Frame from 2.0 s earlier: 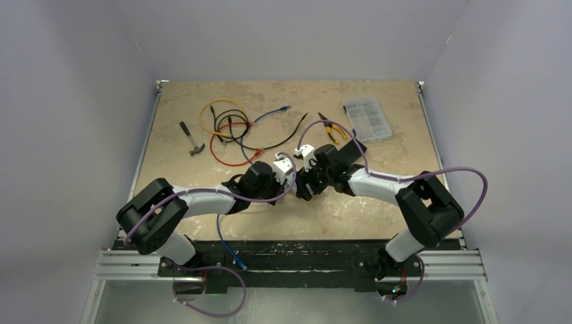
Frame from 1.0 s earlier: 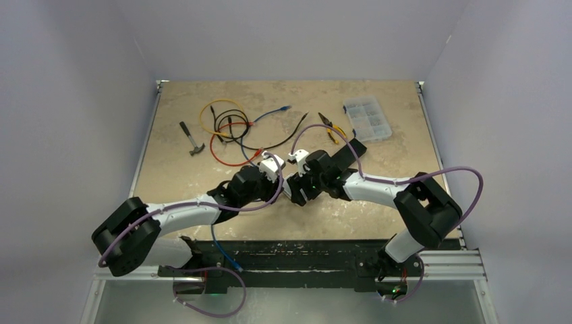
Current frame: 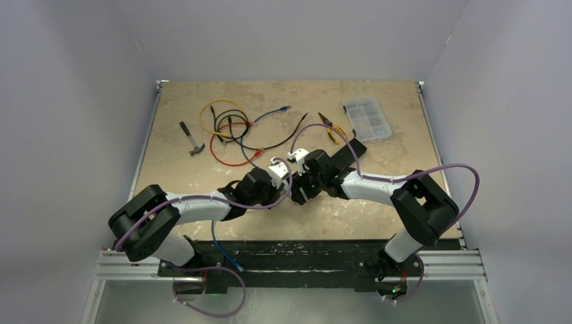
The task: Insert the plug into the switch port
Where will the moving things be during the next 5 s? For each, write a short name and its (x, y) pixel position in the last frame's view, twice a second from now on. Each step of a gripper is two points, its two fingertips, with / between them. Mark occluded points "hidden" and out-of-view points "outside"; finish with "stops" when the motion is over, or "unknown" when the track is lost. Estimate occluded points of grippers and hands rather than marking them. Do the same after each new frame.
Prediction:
white network switch: (300, 187) (301, 187) (302, 186) (303, 187) (303, 187) (304, 188) (305, 190) (306, 190) (312, 189) (306, 182) (305, 182)
robot's left gripper: (275, 192)/(279, 195) (278, 193)/(279, 194) (281, 193)/(282, 193) (282, 192)/(283, 193) (283, 191)/(284, 192) (285, 194)/(285, 195) (285, 195)/(286, 196) (286, 194)/(287, 195) (293, 194)/(294, 195) (287, 188)/(290, 190) (275, 175)/(291, 185)
robot's right gripper: (293, 198)/(306, 187) (293, 197)/(306, 186) (297, 192)/(313, 181) (308, 172)/(311, 170) (305, 174)/(305, 174) (302, 176)/(303, 176) (300, 177)/(300, 177) (297, 176)/(297, 176) (281, 190)/(281, 190) (294, 167)/(297, 165) (305, 159)/(324, 152)

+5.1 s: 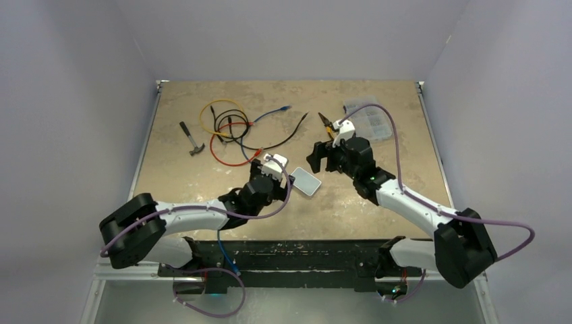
red ethernet cable: (232, 147) (232, 147) (232, 147) (233, 147) (231, 141) (224, 135) (217, 139) (213, 141) (209, 143) (206, 145) (205, 152)
coiled black cable: (231, 126) (231, 126) (231, 126) (231, 127) (227, 126) (221, 126) (216, 129) (215, 132) (215, 135) (215, 138) (214, 144)
robot's left gripper: (268, 170)/(290, 181) (246, 162)/(271, 164) (242, 152)/(262, 152) (256, 154)/(262, 155) (252, 143)/(254, 143) (235, 92)/(239, 92) (219, 88)/(222, 88) (220, 114)/(223, 114) (196, 99)/(200, 99) (204, 120)/(207, 121) (213, 115)/(217, 116)
robot's right gripper: (308, 157)/(330, 150) (319, 155)/(343, 151) (321, 153)/(344, 151) (320, 156)/(343, 154) (319, 158)/(342, 155) (319, 158)/(342, 155) (319, 158)/(342, 155) (318, 158)/(340, 156) stops

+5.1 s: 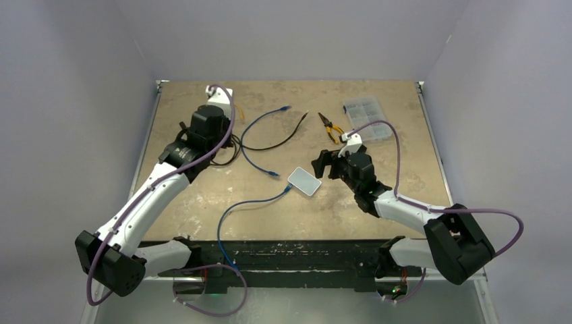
red ethernet cable: (206, 155) (233, 174) (257, 171) (262, 171) (267, 171) (268, 171) (267, 171) (268, 171) stops
robot's left gripper: (225, 130)/(228, 130) (260, 164)/(262, 164) (279, 173)/(280, 175) (284, 178)/(286, 180) (286, 183)/(287, 185) (286, 185)/(288, 188) (285, 186)/(286, 189) (286, 188)/(288, 191) (287, 188)/(288, 192) (278, 183)/(282, 194) (282, 187)/(284, 199)
robot's right gripper: (313, 161)/(334, 157) (302, 162)/(321, 152) (292, 177)/(303, 162) (290, 185)/(295, 171) (290, 186)/(294, 174) (290, 185)/(292, 178) (290, 186)/(291, 180) (290, 186)/(290, 182) (290, 185)/(290, 185) stops

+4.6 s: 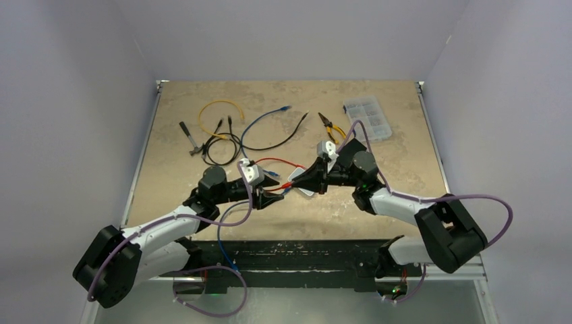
red ethernet cable: (272, 174) (271, 174) (271, 175) (270, 175) (269, 176) (266, 176) (259, 176) (224, 176) (222, 184) (239, 189) (243, 190)
robot's left gripper: (280, 184)/(283, 196) (283, 187)/(284, 199) (285, 185)/(286, 196) (286, 189)/(287, 197) (289, 190)/(289, 196) (287, 191)/(287, 193) (283, 186)/(284, 189) (252, 163)/(254, 164) (260, 181)/(262, 183) (278, 199)/(280, 200) (285, 202)/(287, 203)
robot's right gripper: (291, 182)/(291, 181) (293, 181)/(293, 181) (293, 185)/(293, 184) (293, 185)/(293, 185) (293, 186)/(293, 186) (293, 186)/(293, 185) (293, 187)/(293, 174) (298, 169)/(306, 159) (308, 163)/(318, 159) (310, 174)/(321, 171) (308, 176)/(316, 174)

